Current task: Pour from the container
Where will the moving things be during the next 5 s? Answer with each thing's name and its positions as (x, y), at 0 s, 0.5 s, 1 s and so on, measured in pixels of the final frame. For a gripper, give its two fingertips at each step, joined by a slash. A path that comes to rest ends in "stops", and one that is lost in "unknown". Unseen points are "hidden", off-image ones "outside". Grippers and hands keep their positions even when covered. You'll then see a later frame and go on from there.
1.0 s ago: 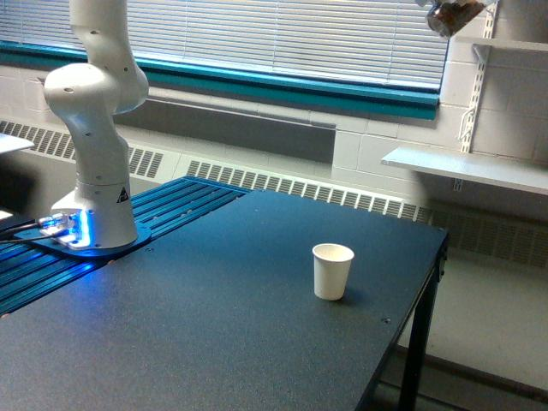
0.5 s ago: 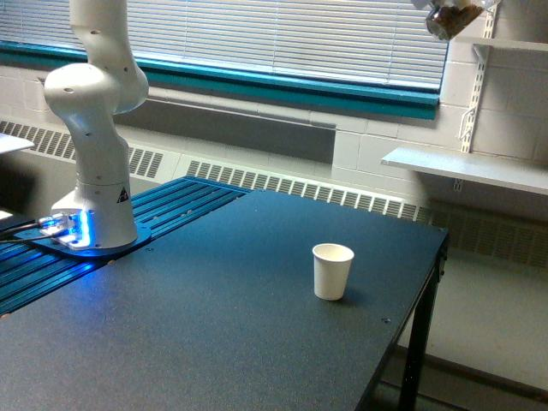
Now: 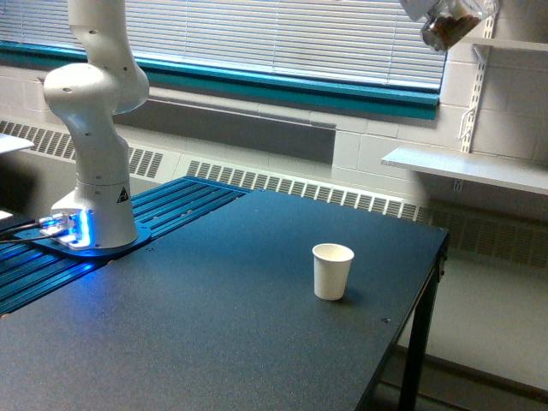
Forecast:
clear plastic jar: (458, 17) (439, 40) (399, 64) (360, 103) (331, 135) (310, 160) (302, 176) (299, 188) (301, 195) (296, 204) (297, 205)
brown almonds: (450, 30) (430, 53) (390, 80) (350, 120) (321, 152) (301, 177) (293, 191) (290, 203) (293, 210) (286, 217) (286, 218)
gripper: (455, 21)/(453, 22) (434, 45)/(433, 46) (396, 74)/(395, 75) (356, 112)/(355, 113) (324, 148)/(324, 148) (307, 170)/(306, 171) (297, 184)/(297, 185) (295, 197)/(294, 197) (298, 202)/(297, 202) (293, 209)/(292, 210) (293, 210)/(292, 211)

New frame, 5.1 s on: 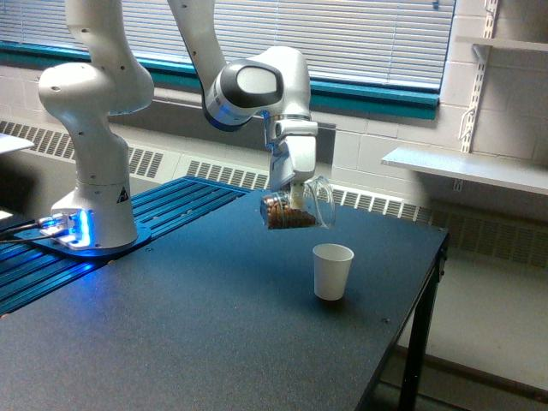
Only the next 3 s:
brown almonds: (287, 218) (289, 219) (293, 218) (300, 220) (310, 228) (320, 246) (330, 263)

